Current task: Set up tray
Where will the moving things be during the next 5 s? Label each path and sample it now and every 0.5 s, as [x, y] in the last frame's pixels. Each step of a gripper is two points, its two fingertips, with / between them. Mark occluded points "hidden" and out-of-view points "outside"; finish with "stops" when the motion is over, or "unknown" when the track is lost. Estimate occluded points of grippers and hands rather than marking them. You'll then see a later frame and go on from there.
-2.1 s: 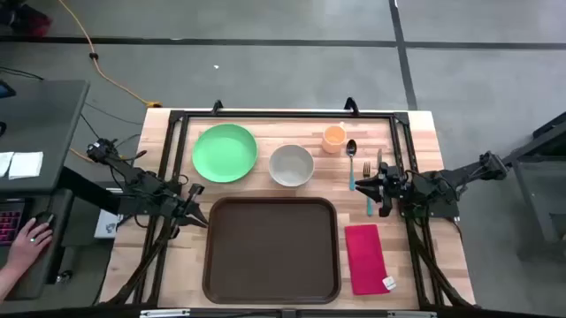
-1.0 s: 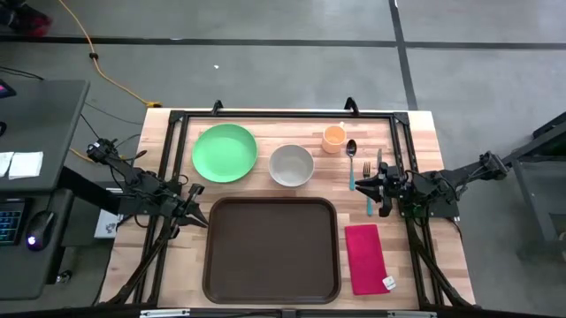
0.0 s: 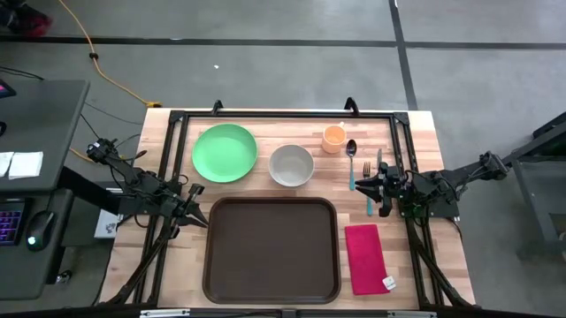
robot's right gripper: [355, 188]/[355, 184] [355, 188]/[355, 184] [357, 179]/[357, 176] [368, 161]/[368, 158] [377, 148]/[378, 145] [380, 143]/[382, 140] [386, 127]/[389, 124] [379, 121]/[383, 117] [375, 123]/[379, 119] [356, 121]/[359, 117] [340, 122]/[343, 118]

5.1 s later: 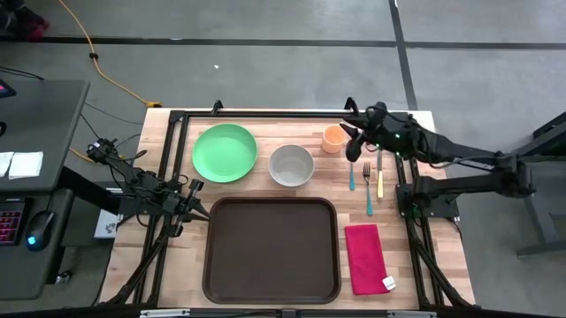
robot's right gripper: [338, 124]/[341, 120] [336, 120]/[338, 116] [332, 133]/[334, 129] [333, 145]/[334, 142] stops

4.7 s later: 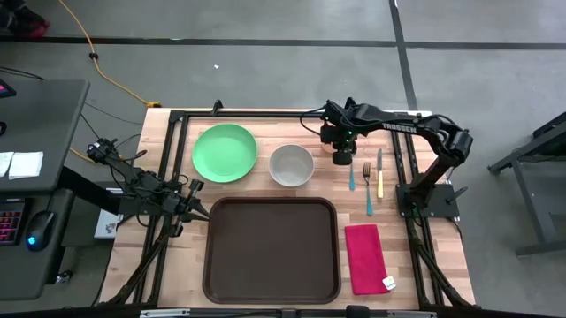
peach mug: [334, 139] [335, 139] [335, 139] hidden hidden hidden hidden hidden hidden [317, 168] [304, 173]
robot's right gripper: [333, 145]/[333, 145] [333, 146]/[333, 146] [334, 148]/[334, 148] [332, 138]/[332, 138] [331, 141]/[331, 141] [330, 145]/[330, 145] [328, 152]/[328, 152] [323, 160]/[323, 160] [316, 169]/[316, 169] [314, 177]/[314, 177] [304, 183]/[304, 183]

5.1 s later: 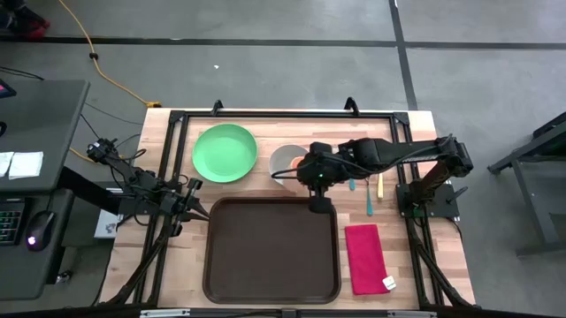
peach mug: [301, 174] [287, 178] [265, 199] [256, 206] [254, 212] [262, 234] [287, 273] stops
robot's left gripper: [209, 218]/[207, 221] [209, 218]/[208, 221] [209, 217]/[208, 221] [209, 217]/[208, 221] [212, 212]/[210, 216] [213, 207]/[212, 211] stops
robot's right gripper: [302, 183]/[302, 183] [289, 187]/[289, 187] [271, 207]/[271, 207] [260, 214]/[260, 214] [259, 217]/[259, 217] [261, 224]/[261, 224] [260, 218]/[260, 218] [264, 217]/[264, 217] [273, 233]/[273, 233] [280, 250]/[280, 250] [288, 267]/[288, 267]

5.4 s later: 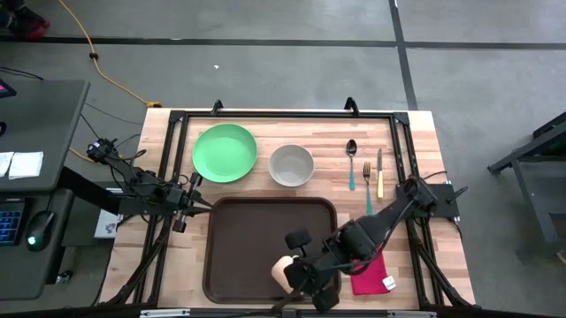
robot's right gripper: [294, 279]/[294, 279] [300, 296]/[300, 296] [304, 292]/[304, 292] [310, 289]/[309, 287] [311, 289]/[307, 278] [307, 285]/[304, 274] [302, 282]/[299, 272] [298, 277]/[295, 267] [293, 273]/[292, 265] [290, 264]/[290, 264] [292, 261]/[292, 261]

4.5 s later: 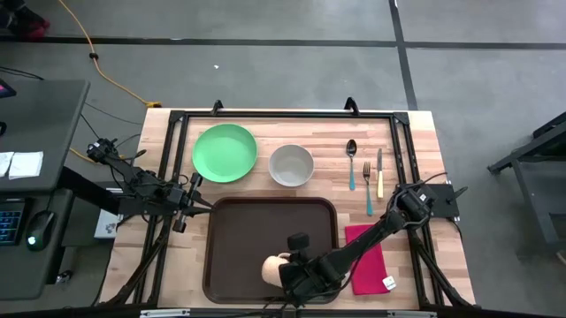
peach mug: [279, 271] [285, 273] [280, 265] [276, 258] [278, 250] [272, 240] [261, 236] [250, 234] [242, 232] [237, 225] [237, 225]
robot's right gripper: [290, 264]/[290, 264] [292, 261]/[292, 261] [292, 254]/[292, 254] [281, 242]/[281, 242] [281, 232]/[281, 232] [274, 220]/[274, 220] [261, 227]/[261, 227] [250, 224]/[250, 224] [242, 227]/[242, 227] [236, 218]/[236, 218] [236, 219]/[236, 219]

